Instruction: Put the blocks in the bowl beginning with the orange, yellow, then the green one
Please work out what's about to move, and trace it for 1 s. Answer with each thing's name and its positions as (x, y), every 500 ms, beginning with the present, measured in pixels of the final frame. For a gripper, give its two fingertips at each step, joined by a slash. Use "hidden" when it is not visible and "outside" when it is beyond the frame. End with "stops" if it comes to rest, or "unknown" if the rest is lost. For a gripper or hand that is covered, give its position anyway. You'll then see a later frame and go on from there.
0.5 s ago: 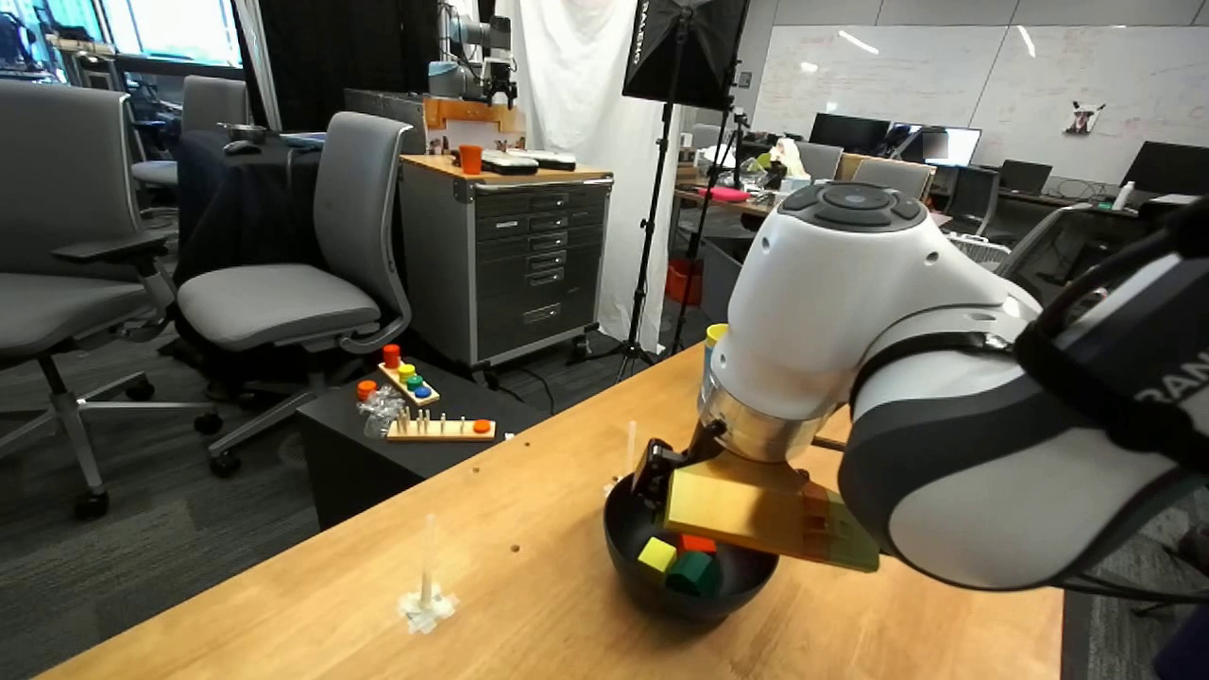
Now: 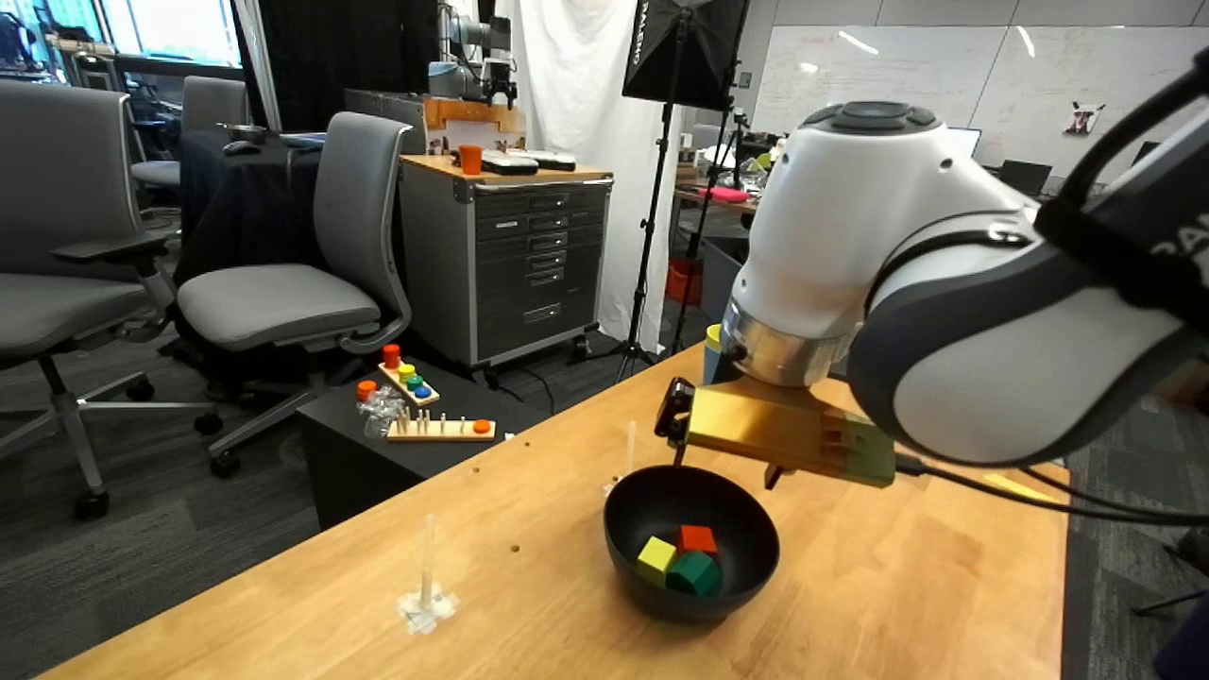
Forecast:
gripper: (765, 479)/(681, 460) (830, 401)/(742, 397) (930, 323)/(850, 322)

